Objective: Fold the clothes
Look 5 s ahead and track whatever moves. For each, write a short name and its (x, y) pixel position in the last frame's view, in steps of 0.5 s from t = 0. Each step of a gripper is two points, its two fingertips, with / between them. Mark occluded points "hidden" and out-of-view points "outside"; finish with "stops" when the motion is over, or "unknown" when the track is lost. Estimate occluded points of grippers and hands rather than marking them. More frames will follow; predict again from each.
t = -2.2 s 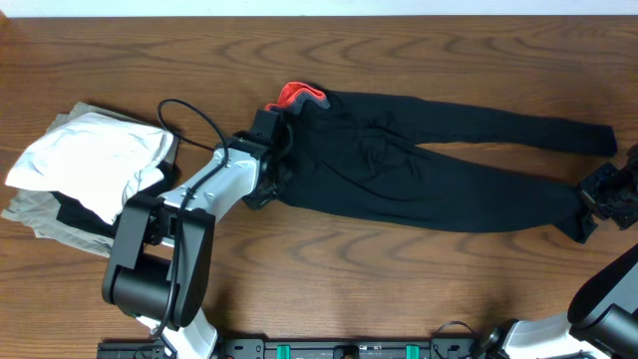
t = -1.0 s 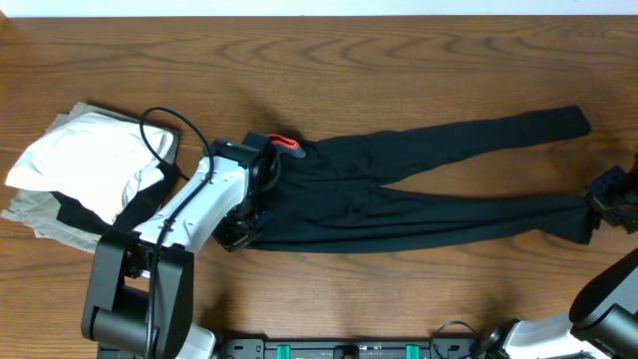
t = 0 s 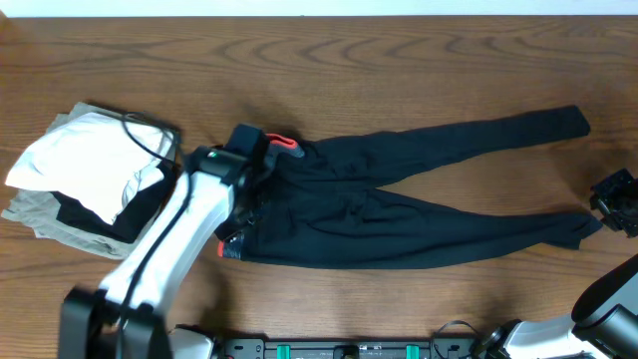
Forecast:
black leggings with red-trimmed waistband: (385, 199) (385, 199) (385, 199) (383, 199) (377, 195) (377, 195) (376, 194) (373, 185) stops
robot's left gripper: (237, 231)/(256, 219) (270, 162)/(298, 160) (274, 137)/(309, 147) (277, 144)/(303, 156) (217, 112)/(218, 112) (249, 138)/(250, 138) (284, 150)/(284, 150) (248, 101)/(249, 101) (237, 116)/(238, 116) (271, 144)/(272, 144) (277, 160)/(278, 160)
robot's right gripper: (596, 208)/(602, 217) (577, 192)/(584, 200) (576, 191)/(582, 199) (576, 191)/(583, 200) (577, 192)/(584, 201) (579, 194)/(586, 202) (579, 194)/(586, 202) (579, 195)/(585, 204) (578, 196)/(585, 205) (589, 219)/(597, 229) (577, 246)/(586, 259)

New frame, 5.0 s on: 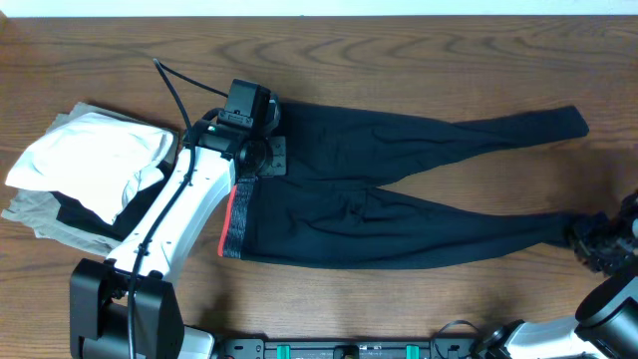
black leggings with red-trimmed waistband: (373, 185) (373, 185) (373, 185) (373, 185) (373, 185) (378, 180) (380, 177) (389, 174) (391, 177) (397, 186) (399, 188)
robot's left gripper: (277, 160)/(278, 160) (275, 161)/(276, 161) (275, 162)/(276, 162) (275, 163)/(276, 163) (275, 163)/(276, 163) (275, 163)/(276, 163) (275, 164)/(276, 164) (275, 164)/(276, 164) (275, 164)/(276, 164) (275, 164)/(276, 164) (274, 174)/(275, 174)
robot's right gripper: (577, 246)/(586, 259) (572, 234)/(584, 254) (562, 226)/(574, 244) (567, 221)/(576, 236) (571, 229)/(571, 229) (602, 204)/(602, 204) (621, 177)/(621, 177) (636, 154)/(636, 154) (623, 180)/(623, 180) outside outside

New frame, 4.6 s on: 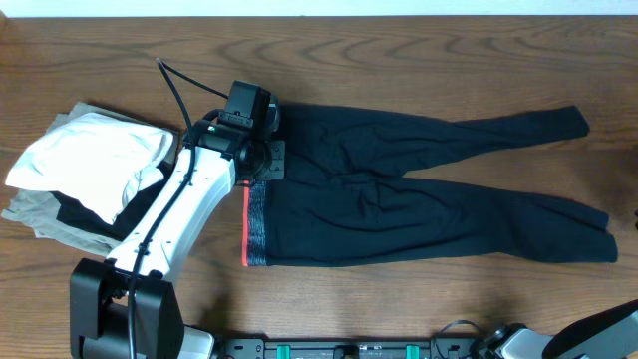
robot's left gripper: (275, 164)/(276, 164) (283, 178)/(284, 178) (300, 214)/(301, 214) (286, 247)/(290, 247) (259, 246)/(262, 245) (286, 213)/(296, 212) (280, 144)/(294, 144) stops
robot's right gripper: outside (633, 214)/(633, 214) (589, 222)/(589, 222) (585, 221)/(585, 221) (582, 210)/(582, 210) (572, 165)/(580, 173) (567, 136)/(590, 157) (578, 118)/(598, 135) (578, 118)/(596, 131) (583, 128)/(583, 128) (592, 130)/(592, 130)

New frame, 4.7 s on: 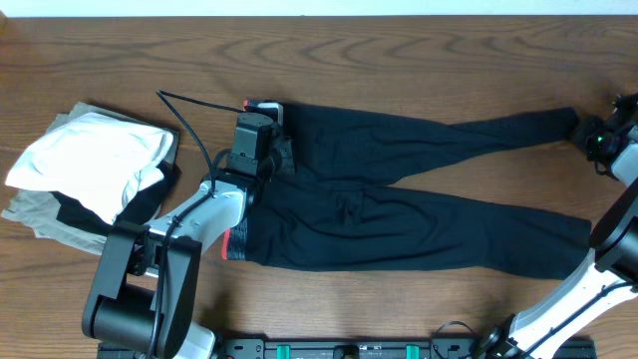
black leggings with red-trimmed waistband: (389, 191) (398, 192) (407, 192) stops
robot's left gripper: (280, 141)/(294, 141) (280, 141)/(294, 141) (280, 143)/(293, 143) (279, 147)/(293, 147) (279, 147)/(293, 147) (280, 135)/(296, 135) (276, 163)/(292, 163) (251, 209)/(276, 209) (241, 238)/(273, 236) (243, 250)/(273, 247) (247, 243)/(276, 240)
robot's right gripper: (582, 129)/(582, 129) (629, 116)/(629, 116) (616, 111)/outside (587, 161)/(587, 161) (574, 166)/(574, 166) (562, 134)/(573, 143) (592, 108)/(621, 134) (568, 178)/(606, 218) (522, 234)/(547, 277) (517, 246)/(541, 288) (520, 247)/(546, 289)

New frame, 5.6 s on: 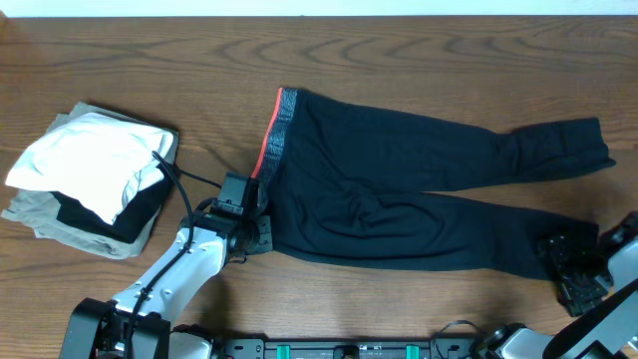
black leggings with red-trimmed waistband: (407, 186) (407, 185) (407, 180) (407, 175) (407, 170) (410, 174) (411, 170) (410, 164) (406, 161) stops
robot's left gripper: (262, 238)/(263, 238) (262, 230)/(263, 230) (253, 227)/(254, 227) (251, 226)/(252, 226) (236, 195)/(237, 195) (228, 174)/(229, 174) (236, 158)/(238, 158) (242, 142)/(243, 141) (248, 130)/(249, 130) (251, 130)/(252, 130) (253, 128)/(254, 128)
robot's right gripper: (541, 255)/(561, 299) (556, 255)/(568, 292) (572, 265)/(576, 279) (567, 268)/(567, 268) (614, 227)/(614, 227) (619, 223)/(619, 223) (624, 185)/(624, 185) (611, 172)/(611, 172) (614, 156)/(614, 156) (596, 147)/(596, 147) (594, 135)/(594, 135)

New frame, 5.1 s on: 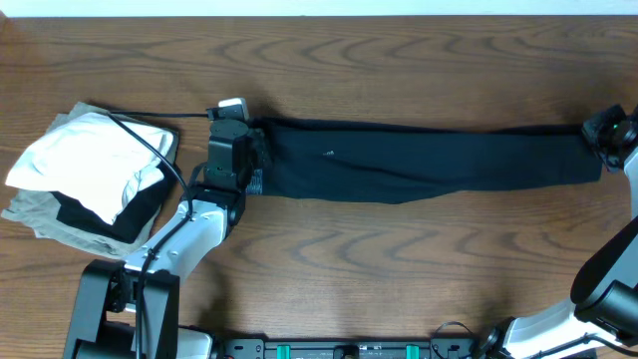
black leggings with red-trimmed waistband: (403, 160) (403, 158) (402, 156) (401, 155) (401, 155) (401, 155) (401, 155) (401, 155) (409, 157) (424, 161) (417, 163)
robot's left gripper: (252, 128)/(253, 128) (251, 126)/(252, 125) (236, 125)/(265, 121) (230, 130)/(271, 123) (221, 151)/(260, 144) (234, 165)/(272, 159) (235, 165)/(273, 159) (235, 165)/(273, 159) (235, 164)/(273, 158) (226, 158)/(268, 154) (226, 171)/(267, 166)
robot's right gripper: (595, 134)/(595, 134) (596, 128)/(596, 128) (585, 94)/(607, 135) (572, 106)/(599, 144) (592, 144)/(616, 183) (573, 162)/(595, 194) (574, 154)/(594, 182) (565, 144)/(585, 169) (566, 156)/(566, 156) (618, 161)/(618, 161) (542, 141)/(542, 141)

